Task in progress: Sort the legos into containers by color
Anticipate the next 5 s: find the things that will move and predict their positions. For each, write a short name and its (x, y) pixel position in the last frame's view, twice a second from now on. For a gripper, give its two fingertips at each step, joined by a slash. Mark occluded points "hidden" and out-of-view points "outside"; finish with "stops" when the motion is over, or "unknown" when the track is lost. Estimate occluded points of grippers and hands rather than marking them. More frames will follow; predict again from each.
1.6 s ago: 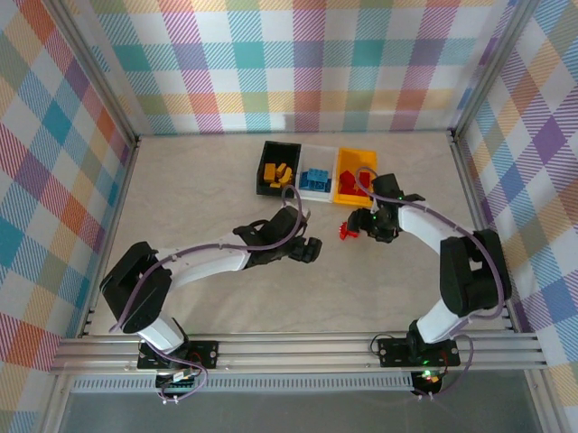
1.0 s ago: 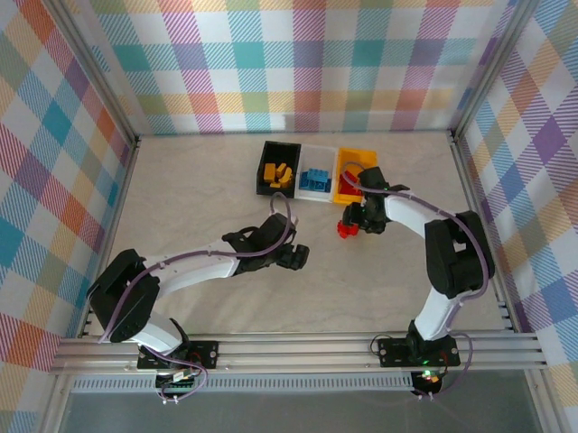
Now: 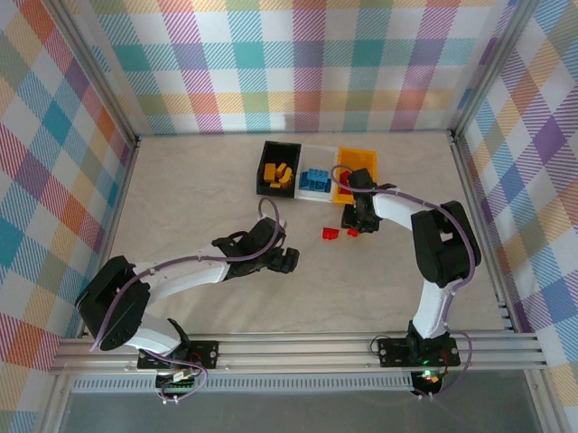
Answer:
red lego brick: (353, 231) (355, 205) (356, 178) (356, 168) (356, 169) (351, 170) (347, 171) (347, 171) (347, 171) (347, 171) hidden
robot's left gripper: (263, 247)/(291, 255) (262, 246)/(290, 254) (262, 249)/(290, 256) (261, 251)/(289, 258) (262, 250)/(290, 257) (261, 248)/(290, 254) (274, 249)/(303, 256) (267, 248)/(297, 254) (255, 252)/(286, 259) (250, 254)/(281, 260) (250, 255)/(281, 261)
robot's right gripper: (348, 225)/(360, 227) (355, 214)/(364, 216) (355, 157)/(364, 160) (352, 162)/(361, 163) (348, 161)/(364, 164) (351, 157)/(373, 163) (350, 217)/(374, 223) (322, 238)/(348, 240) (319, 230)/(342, 231) (322, 230)/(338, 231) (324, 229)/(338, 230)

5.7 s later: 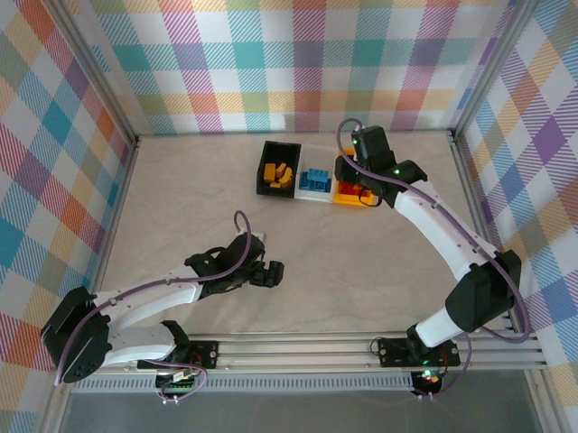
robot's left gripper: (246, 262)/(276, 268) (243, 262)/(274, 268) (238, 263)/(268, 269) (237, 264)/(268, 269) (238, 264)/(269, 269) (239, 260)/(270, 264) (228, 255)/(259, 257) (208, 245)/(241, 246) (192, 240)/(227, 241) (176, 228)/(214, 226) (162, 217)/(196, 211)
robot's right gripper: (342, 166)/(357, 167) (345, 149)/(361, 149) (351, 156)/(364, 158) (348, 164)/(361, 166) (346, 162)/(364, 165) (345, 150)/(368, 156) (339, 148)/(366, 155) (360, 183)/(390, 179) (368, 209)/(399, 204) (372, 213)/(403, 209) (376, 215)/(406, 212)

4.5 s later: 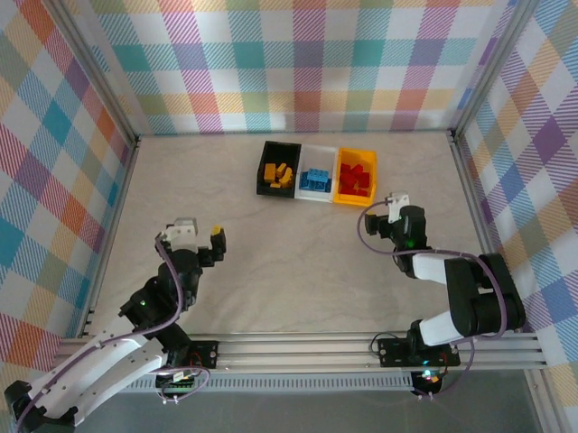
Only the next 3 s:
robot's left gripper: (176, 228)/(214, 226) (162, 217)/(196, 210) (181, 215)/(212, 212) (182, 216)/(213, 213) (176, 214)/(207, 209) stops

